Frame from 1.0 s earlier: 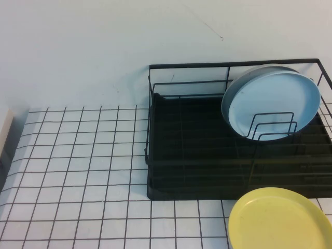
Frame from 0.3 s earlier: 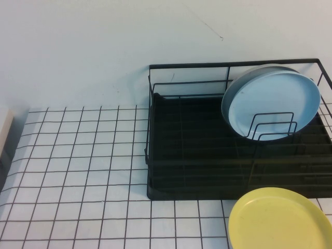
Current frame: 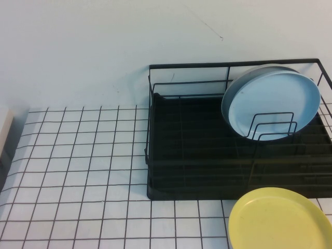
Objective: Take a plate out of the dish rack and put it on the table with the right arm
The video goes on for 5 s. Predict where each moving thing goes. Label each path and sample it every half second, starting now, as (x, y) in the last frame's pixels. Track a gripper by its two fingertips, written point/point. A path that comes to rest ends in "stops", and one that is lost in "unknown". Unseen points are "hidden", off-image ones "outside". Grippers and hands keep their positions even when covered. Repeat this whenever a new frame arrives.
light blue plate: (274, 106) (274, 106) (274, 106) (274, 106) (274, 106) (274, 106) (274, 106) (274, 106) (274, 106) (274, 106) (295, 103)
right gripper: outside outside outside outside outside outside outside outside (300, 100)/(315, 93) (301, 91)/(315, 79) outside

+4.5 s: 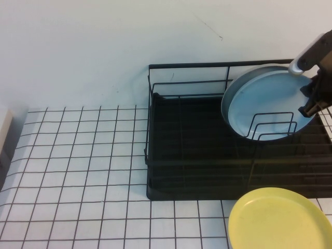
light blue plate: (274, 106) (296, 103) (319, 100) (301, 175) (288, 222) (283, 227) stops

